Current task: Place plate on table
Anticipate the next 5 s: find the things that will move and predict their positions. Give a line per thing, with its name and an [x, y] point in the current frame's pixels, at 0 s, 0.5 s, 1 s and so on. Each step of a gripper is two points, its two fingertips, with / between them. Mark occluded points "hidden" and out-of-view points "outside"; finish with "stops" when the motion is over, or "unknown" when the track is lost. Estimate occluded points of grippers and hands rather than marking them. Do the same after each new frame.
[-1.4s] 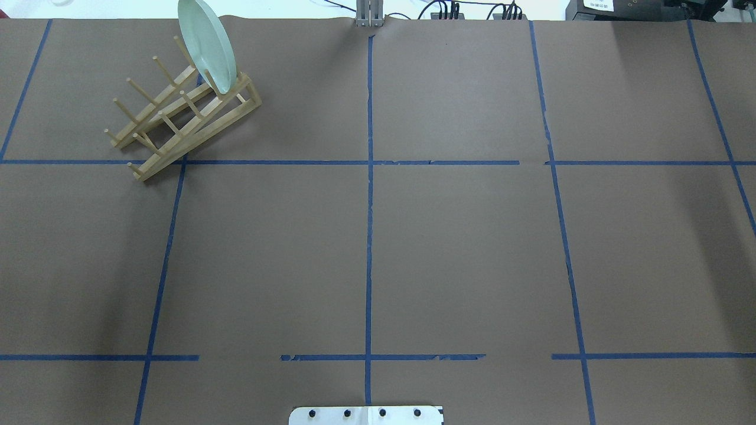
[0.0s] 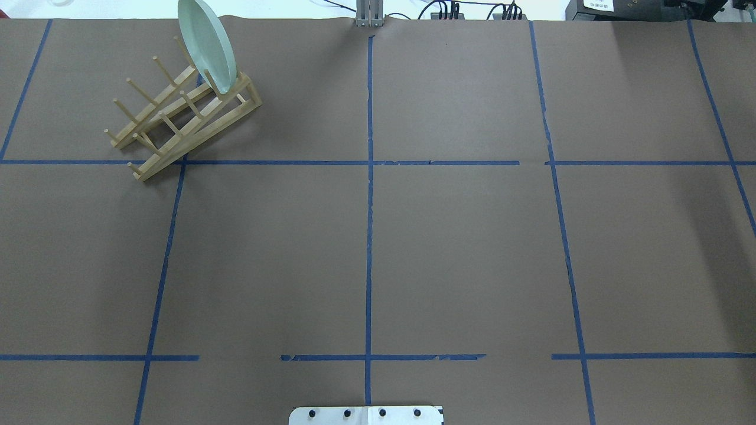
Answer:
pale green plate: [207, 44] [207, 44] [207, 44] [207, 44] [207, 44] [207, 44] [207, 45] [206, 48] [187, 28] [168, 9] [186, 59]
robot's left gripper: outside [42, 44]/[72, 17] [152, 40]/[175, 1] [191, 35]/outside [202, 36]/[216, 8] [209, 28]/[216, 15] [213, 24]/[220, 11] [217, 17]/[217, 16] outside outside outside

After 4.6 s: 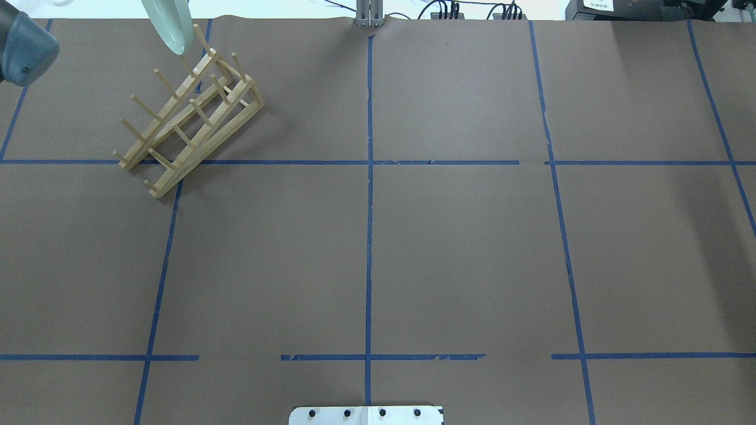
pale green plate: [167, 7] [188, 65] [210, 123] [229, 158] [248, 185] [260, 206] [263, 214] stops
robot's left gripper: outside outside [238, 71]/[240, 71] [281, 182]/[283, 182] [288, 209]/[289, 210] [291, 214]/[315, 227] [277, 171]/[325, 192] [187, 102]/[241, 112] [14, 87]/[66, 94] outside outside

